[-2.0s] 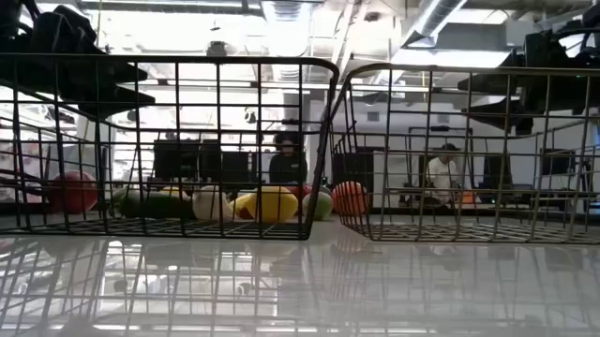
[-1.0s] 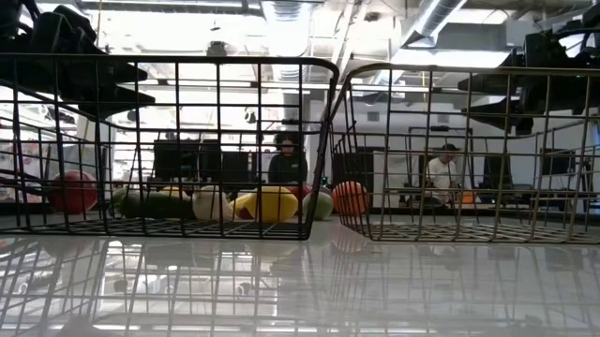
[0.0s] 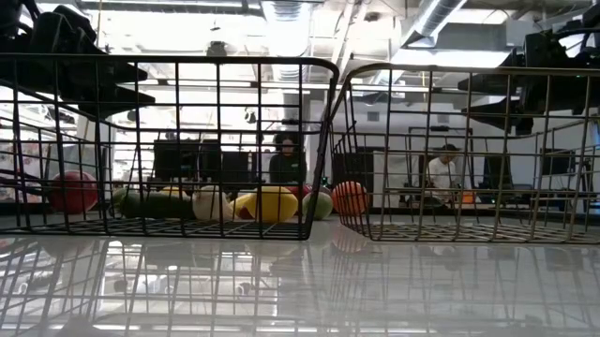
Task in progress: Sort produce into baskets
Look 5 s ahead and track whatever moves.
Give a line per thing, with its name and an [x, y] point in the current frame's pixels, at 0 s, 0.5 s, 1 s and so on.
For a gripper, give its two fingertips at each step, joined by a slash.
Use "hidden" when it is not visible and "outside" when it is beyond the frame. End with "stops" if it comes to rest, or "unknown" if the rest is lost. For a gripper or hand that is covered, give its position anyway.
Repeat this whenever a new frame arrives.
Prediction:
robot's left gripper: [154, 101]/[147, 80] [154, 101]/[147, 80] [156, 79]/[149, 51] [156, 75]/[149, 53] [156, 82]/[151, 51] [151, 92]/[156, 63] [152, 82]/[159, 61] [170, 88]/[177, 81] [193, 104]/[203, 101] [173, 159]/[191, 161] [168, 186]/[188, 190]
robot's right gripper: [456, 93]/[460, 116] [456, 93]/[460, 116] [456, 93]/[460, 116] [456, 90]/[460, 114] [461, 57]/[461, 91] [460, 64]/[458, 99] [454, 64]/[451, 94] [415, 55]/[420, 74] [371, 60]/[377, 77] [373, 21]/[375, 40] [374, 21]/[375, 38]

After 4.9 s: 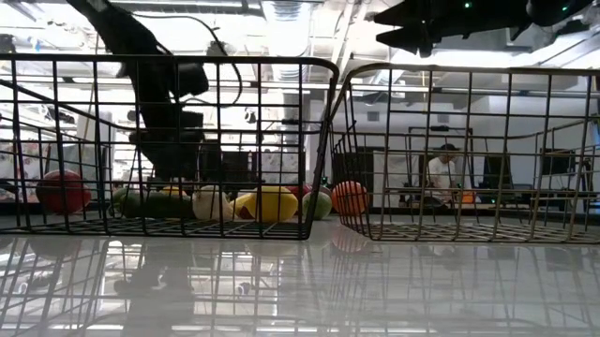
large yellow lemon: [172, 198] [172, 198] [177, 167] [182, 80] [174, 98] [230, 192] [169, 198] [162, 199] stops
robot's left gripper: [168, 178]/[188, 182] [164, 198]/[178, 204] [181, 171]/[190, 169] [180, 82]/[171, 58] [175, 93]/[161, 65] [157, 90]/[164, 91] [123, 143]/[131, 148] [118, 155]/[129, 159] [124, 186]/[135, 189] [111, 197]/[119, 203] [108, 203]/[112, 207]

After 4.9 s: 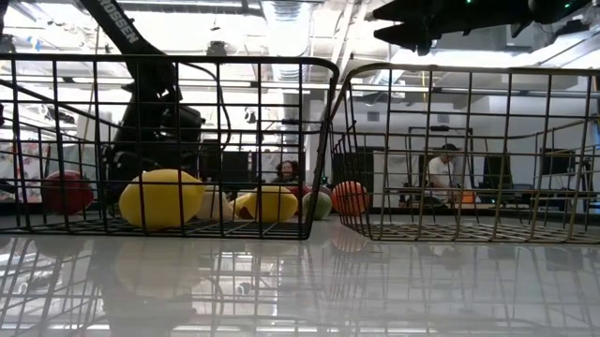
orange carrot: [234, 209] [234, 209] [234, 209] [234, 209] [234, 209] [234, 209] [234, 209] [234, 209] [234, 209] [236, 202] [250, 163]
robot's left gripper: [104, 201]/[108, 206] [124, 194]/[127, 196] [195, 124]/[195, 114] [187, 106]/[175, 96] [191, 124]/[187, 121] [188, 175]/[180, 179] [203, 188]/[191, 191] [213, 189]/[191, 191] [211, 196]/[189, 199] [205, 204]/[187, 207] [218, 170]/[211, 170]

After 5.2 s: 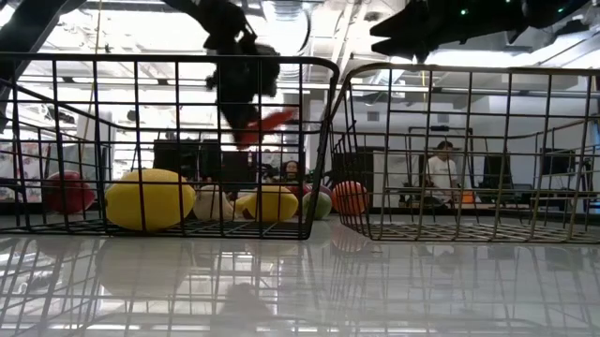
orange carrot: [262, 128] [315, 75] [337, 58] [351, 51] [359, 49] [367, 47] [406, 47] [408, 158] [408, 181] stops
robot's left gripper: [244, 144]/[239, 139] [305, 104]/[299, 96] [332, 91]/[328, 85] [345, 81]/[342, 76] [344, 84]/[342, 79] [336, 91]/[332, 85] [293, 75]/[291, 68] [271, 113]/[272, 111] [265, 171]/[267, 174] [263, 196]/[263, 201] [265, 199]/[264, 202]
robot's right gripper: [369, 34]/[370, 49] [344, 15]/[349, 27] outside/[354, 10] [350, 6]/[354, 13] [352, 10]/[353, 12] [363, 8]/[364, 11] outside outside/[384, 21] [384, 12]/[376, 29] stops

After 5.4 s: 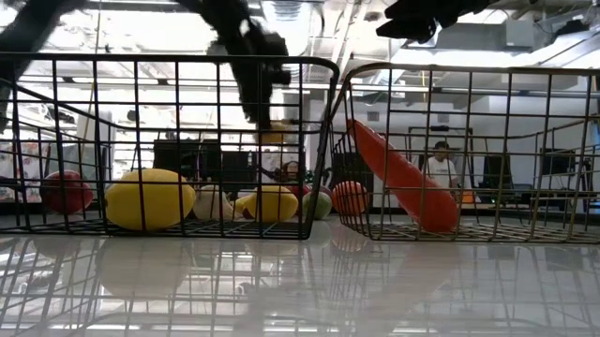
small dark yellow lemon: [271, 133] [235, 51] [221, 162] [217, 199] stops
yellow corn cob: [255, 205] [255, 205] [255, 205] [255, 205] [255, 205] [255, 205] [265, 186] [314, 91] [364, 90] [410, 181] [482, 210]
robot's left gripper: [269, 135]/[270, 131] [234, 65]/[220, 45] [221, 101]/[202, 98] [258, 149]/[268, 143] [264, 184]/[278, 182] [259, 200]/[270, 202] [266, 179]/[269, 178] [316, 78]/[317, 72] [384, 58]/[385, 48] [374, 90]/[381, 70] [297, 49]/[295, 36]
robot's right gripper: [385, 19]/[377, 35] [384, 18]/[377, 36] [383, 13]/[375, 31] [383, 14]/[376, 32] [381, 11]/[374, 28] [382, 11]/[375, 28] [382, 12]/[375, 29] [382, 12]/[375, 29] [396, 5]/[390, 21] [401, 4]/[396, 21] [392, 16]/[388, 34]

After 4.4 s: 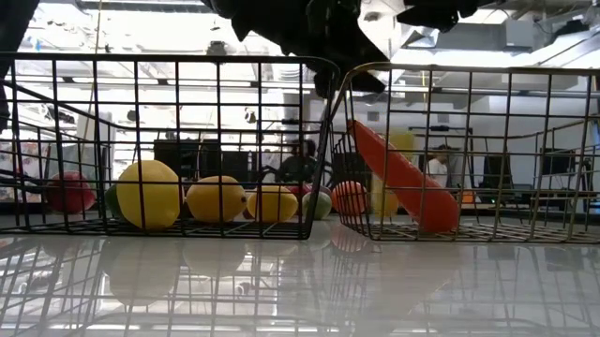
yellow corn cob: [392, 174] [482, 210] stops
red apple: [70, 193] [70, 193] [70, 193] [70, 193] [70, 193] [70, 193] [70, 193] [84, 187] [97, 182] [171, 131] [242, 81]
robot's left gripper: [383, 85]/[389, 66] [319, 68]/[319, 54] [179, 77]/[177, 72] [116, 100]/[110, 100] [81, 143]/[81, 148] [79, 159]/[78, 164] [80, 170]/[77, 172] [66, 183]/[55, 187] [77, 183]/[69, 187] [169, 131]/[173, 124] [245, 93]/[249, 78]
robot's right gripper: [403, 5]/[397, 22] [392, 15]/[388, 33] [390, 10]/[387, 29] [390, 8]/[385, 22] outside/[383, 10] stops

